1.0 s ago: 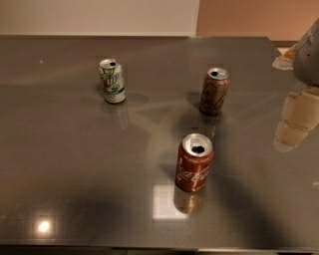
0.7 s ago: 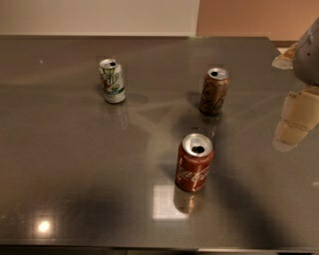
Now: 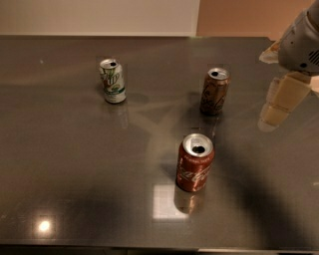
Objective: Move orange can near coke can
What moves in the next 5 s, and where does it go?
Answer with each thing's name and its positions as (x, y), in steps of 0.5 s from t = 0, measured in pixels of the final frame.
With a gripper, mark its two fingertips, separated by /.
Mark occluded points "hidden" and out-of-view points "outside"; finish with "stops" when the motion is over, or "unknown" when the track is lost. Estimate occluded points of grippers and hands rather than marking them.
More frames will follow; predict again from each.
orange LaCroix can: (215, 92) (215, 92) (215, 92) (215, 92) (215, 92) (215, 92) (216, 93) (219, 98) (227, 108) (230, 127) (230, 142)
robot gripper: (261, 58)/(266, 128) (249, 51)/(247, 113) (240, 49)/(232, 103) (232, 54)/(223, 102) (226, 59)/(218, 103) (218, 70)/(215, 100) (217, 74)/(215, 97) (220, 77)/(221, 101) (227, 84)/(231, 113) (225, 102)/(236, 133) (223, 117)/(238, 149)

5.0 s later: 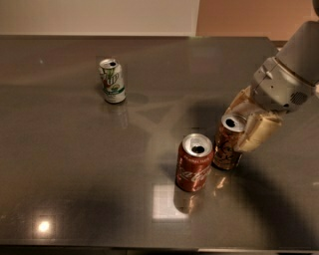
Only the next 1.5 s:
orange LaCroix can: (230, 142) (230, 148) (229, 152) (228, 153)
robot gripper: (223, 117)/(238, 149) (222, 123)/(239, 157) (220, 128)/(239, 163) (218, 130)/(238, 166)

